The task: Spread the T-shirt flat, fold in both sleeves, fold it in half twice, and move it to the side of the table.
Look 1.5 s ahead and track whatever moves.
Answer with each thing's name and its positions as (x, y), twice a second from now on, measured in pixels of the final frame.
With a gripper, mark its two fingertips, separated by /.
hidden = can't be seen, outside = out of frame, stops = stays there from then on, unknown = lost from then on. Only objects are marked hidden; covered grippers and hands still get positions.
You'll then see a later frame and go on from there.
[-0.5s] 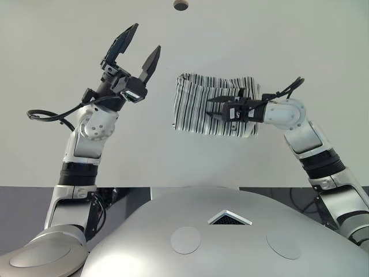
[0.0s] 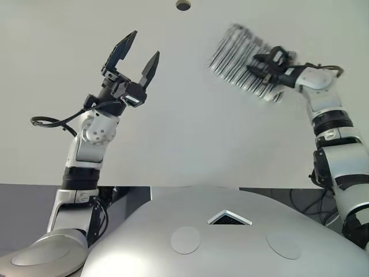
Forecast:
striped T-shirt: (251, 64) (341, 69) (353, 71) (352, 70)
left gripper: (136, 31)/(159, 51) (119, 32)/(145, 50) (81, 8)/(118, 11) (86, 2)/(125, 7)
right gripper: (246, 66)/(254, 57) (334, 66)/(340, 65) (265, 6)/(285, 3) (264, 10)/(284, 6)

